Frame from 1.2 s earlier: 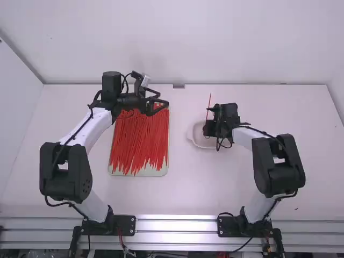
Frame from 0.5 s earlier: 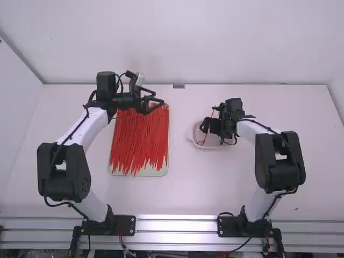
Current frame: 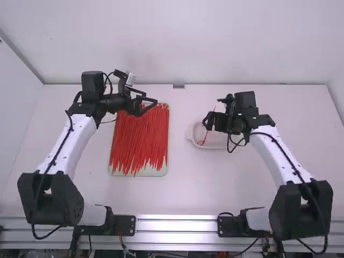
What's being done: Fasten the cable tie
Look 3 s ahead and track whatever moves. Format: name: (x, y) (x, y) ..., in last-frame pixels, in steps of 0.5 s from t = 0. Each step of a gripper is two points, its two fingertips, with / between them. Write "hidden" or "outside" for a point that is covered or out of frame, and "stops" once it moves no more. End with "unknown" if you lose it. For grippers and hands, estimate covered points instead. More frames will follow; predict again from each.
robot's left gripper: (147, 94)/(157, 102) (144, 95)/(156, 102) (137, 95)/(149, 102) (126, 112)/(134, 116) (115, 134)/(116, 134) (114, 148)/(114, 148) (113, 149)/(113, 149)
robot's right gripper: (203, 122)/(222, 125) (209, 123)/(228, 126) (233, 122)/(250, 123) (245, 125)/(254, 126) (246, 145)/(247, 145) (245, 151)/(245, 151) (248, 148)/(248, 148)

